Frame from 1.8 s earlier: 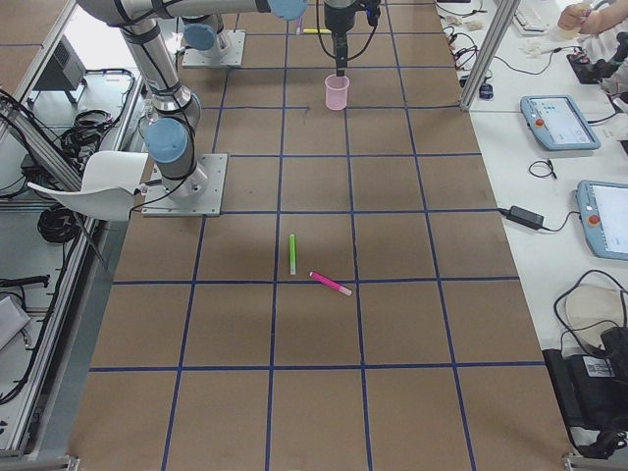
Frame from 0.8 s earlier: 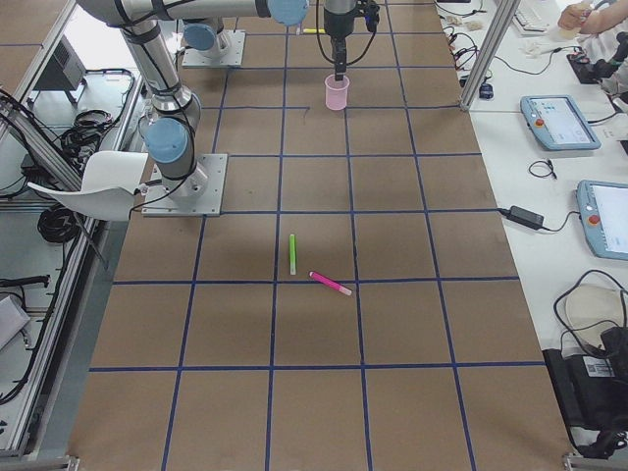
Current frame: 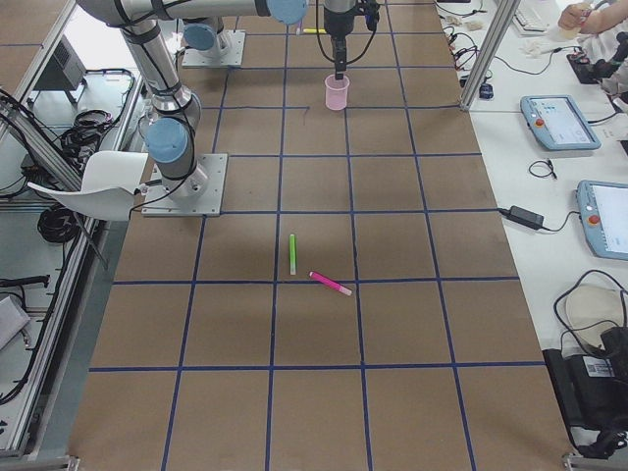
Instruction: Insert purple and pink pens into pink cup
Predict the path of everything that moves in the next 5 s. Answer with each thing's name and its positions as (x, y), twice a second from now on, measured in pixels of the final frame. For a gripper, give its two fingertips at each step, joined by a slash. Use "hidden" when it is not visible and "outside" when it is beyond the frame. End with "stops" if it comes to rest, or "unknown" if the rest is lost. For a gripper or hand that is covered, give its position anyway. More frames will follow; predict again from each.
pink pen: (331, 284) (331, 284) (331, 284) (331, 284) (331, 284) (331, 284) (331, 284) (331, 284) (332, 283) (336, 264) (348, 197)
right gripper: (339, 80)/(339, 73) (339, 81)/(339, 74) (338, 101)/(339, 94) (335, 132)/(337, 124) (327, 186)/(330, 176) (317, 249)/(322, 237) (313, 273)/(319, 260) (310, 289)/(317, 274) (311, 287)/(315, 277) (315, 266)/(318, 260) (327, 197)/(330, 191)

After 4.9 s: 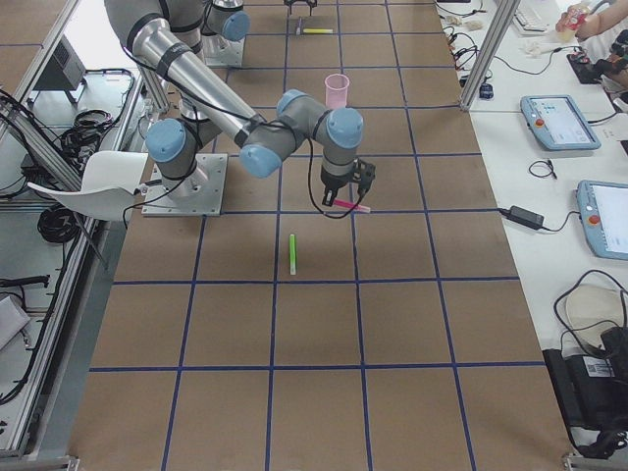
pink pen: (348, 205) (343, 153) (338, 101) (335, 65) (335, 75) (336, 84) (336, 86) stops
right gripper: (327, 205)/(330, 199) (327, 149)/(329, 145) (327, 94)/(329, 91) (327, 55)/(329, 53) (328, 64)/(330, 62) (329, 72)/(332, 70) (329, 74)/(332, 72) (328, 77)/(333, 71) (335, 92)/(340, 85) (343, 108)/(347, 100) (351, 124)/(353, 116)

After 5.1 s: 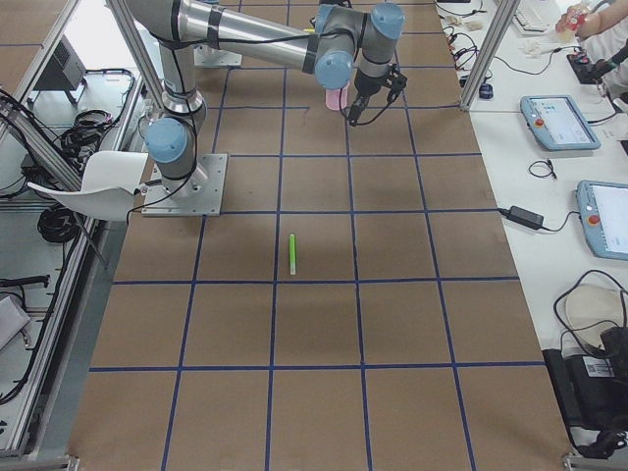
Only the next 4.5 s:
right gripper: (352, 126)/(354, 118) (356, 116)/(358, 108) (359, 106)/(361, 98) (362, 98)/(363, 90) (360, 94)/(361, 87) (358, 90)/(359, 83) (357, 90)/(358, 83) (357, 87)/(358, 80) (358, 81)/(359, 75) (358, 78)/(359, 71)

